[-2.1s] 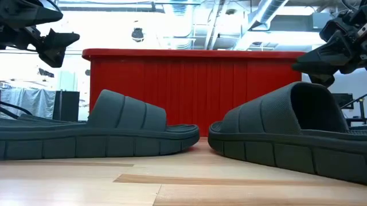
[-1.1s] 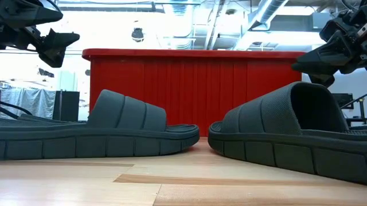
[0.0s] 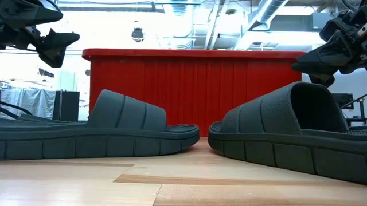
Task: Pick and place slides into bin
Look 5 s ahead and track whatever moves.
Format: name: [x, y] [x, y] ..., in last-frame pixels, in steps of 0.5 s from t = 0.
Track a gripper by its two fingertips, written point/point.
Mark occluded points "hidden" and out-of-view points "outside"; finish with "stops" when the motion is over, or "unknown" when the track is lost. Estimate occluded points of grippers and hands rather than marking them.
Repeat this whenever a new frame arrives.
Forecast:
robot's left gripper: [77, 35]/[59, 16] [81, 37]/[67, 19] [83, 19]/outside outside outside outside [60, 19]/[22, 15] [66, 26]/[30, 29] [54, 60]/[11, 60] [48, 101]/outside [48, 114]/outside

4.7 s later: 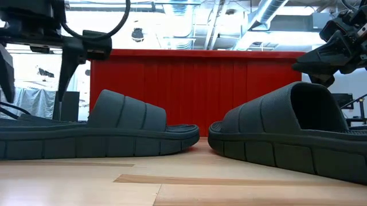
dark gray slide sandal: [103, 125] [103, 125] [103, 124] [103, 123] [103, 123] [103, 123] [101, 123] [93, 107] [86, 55] [109, 7] [151, 0]
robot's left gripper: [55, 103]/[6, 104] [48, 114]/outside [43, 140]/outside [50, 142]/outside [34, 143]/[26, 145] [27, 144]/[26, 144] [20, 127]/[20, 127] [7, 98]/[7, 98] outside outside outside

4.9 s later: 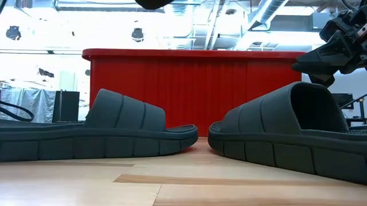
dark gray slide sandal: [150, 0] [154, 9] [154, 29] [151, 43] hidden hidden hidden hidden hidden hidden hidden
robot's left gripper: outside outside [148, 23]/[148, 23] [151, 40]/[151, 40] [145, 57]/[145, 57] [144, 77]/[144, 77] [143, 88]/[143, 88] [141, 93]/[141, 93] [144, 93]/[144, 93] [141, 96]/[141, 96] [136, 102]/[135, 102]

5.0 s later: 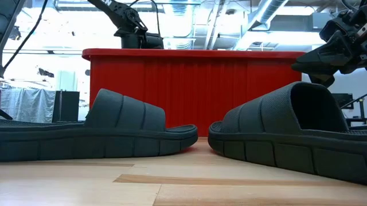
robot's left gripper: [136, 102]/[135, 102] [138, 101]/[136, 102] [143, 89]/[141, 91] [145, 46]/[145, 47] [143, 5]/[145, 2] outside outside outside outside outside outside

